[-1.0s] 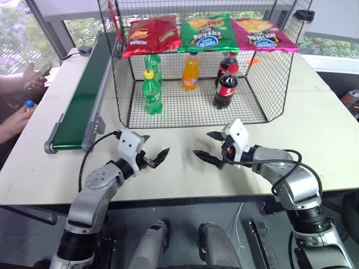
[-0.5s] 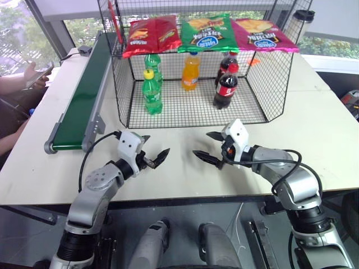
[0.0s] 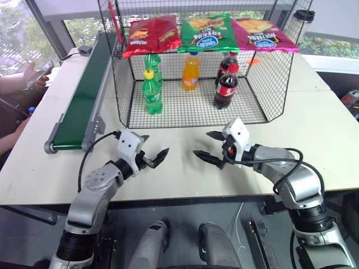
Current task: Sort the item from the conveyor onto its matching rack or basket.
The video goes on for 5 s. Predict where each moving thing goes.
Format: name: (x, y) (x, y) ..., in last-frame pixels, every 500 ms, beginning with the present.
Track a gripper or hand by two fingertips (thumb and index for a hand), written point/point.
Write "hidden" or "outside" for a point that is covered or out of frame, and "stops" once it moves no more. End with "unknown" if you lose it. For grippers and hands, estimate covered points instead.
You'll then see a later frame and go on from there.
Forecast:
orange soda bottle with blue cap: (36, 122) (28, 81) (83, 40) (93, 40) (87, 53) (79, 69) (69, 87) (54, 112) (54, 114) (112, 102) (156, 115)
left gripper: (150, 135)/(169, 148) (149, 135)/(169, 148) (137, 122)/(159, 137) (123, 121)/(147, 135) (86, 117)/(113, 125) (57, 125)/(86, 128) (44, 124)/(72, 124) (52, 121)/(80, 122) (61, 120)/(87, 122) (118, 114)/(140, 120) (159, 124)/(175, 135)
right gripper: (205, 133)/(192, 151) (205, 132)/(192, 150) (201, 126)/(189, 147) (190, 125)/(181, 149) (181, 125)/(173, 150) (180, 116)/(170, 140) (179, 114)/(169, 138) (181, 114)/(170, 138) (183, 114)/(173, 139) (185, 113)/(173, 136) (187, 111)/(175, 134)
hand on the left: (29, 118)/(35, 122) (19, 70)/(35, 73) (73, 28)/(86, 26) (35, 62)/(49, 61) outside outside outside outside outside outside outside

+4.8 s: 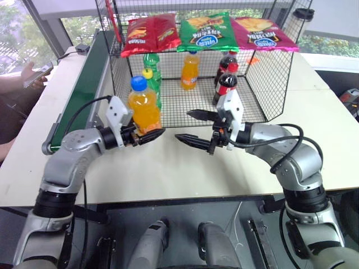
orange soda bottle with blue cap: (145, 109) (172, 124) (180, 124) (183, 123) (182, 124) (184, 123) (190, 104) (189, 90) (188, 91) stops
left gripper: (149, 118)/(166, 129) (175, 132)/(187, 145) (182, 133)/(194, 146) (186, 133)/(199, 146) (185, 130)/(199, 149) (178, 127)/(192, 149) (149, 125)/(167, 140) (141, 124)/(162, 135) (144, 125)/(166, 136) (147, 127)/(169, 138) (150, 129)/(171, 140)
right gripper: (187, 113)/(174, 136) (188, 109)/(175, 132) (188, 106)/(173, 131) (187, 107)/(172, 129) (185, 109)/(172, 129) (186, 109)/(174, 127) (195, 91)/(180, 103) (196, 80)/(180, 88) (198, 83)/(182, 91) (205, 87)/(187, 96) (212, 91)/(192, 101)
hand on the left: outside outside outside outside outside (33, 73)/(45, 77) outside (11, 103)/(24, 104) outside outside outside
hand on the right: (33, 62)/(49, 72) (33, 62)/(49, 72) (34, 62)/(50, 72) (34, 62)/(50, 72) (30, 64)/(49, 75) (28, 67)/(46, 78) stops

